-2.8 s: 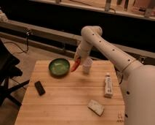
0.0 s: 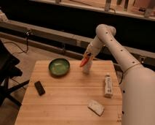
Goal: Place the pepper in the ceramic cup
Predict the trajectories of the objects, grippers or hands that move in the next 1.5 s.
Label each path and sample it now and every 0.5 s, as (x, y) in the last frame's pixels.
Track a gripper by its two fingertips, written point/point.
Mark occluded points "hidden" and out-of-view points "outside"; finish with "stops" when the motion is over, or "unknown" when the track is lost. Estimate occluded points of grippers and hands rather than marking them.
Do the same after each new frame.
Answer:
red pepper: (85, 61) (85, 61) (86, 58) (86, 57)
robot's right gripper: (89, 62)/(86, 59) (90, 61)/(86, 59) (92, 60)/(85, 54) (94, 59)/(85, 51)

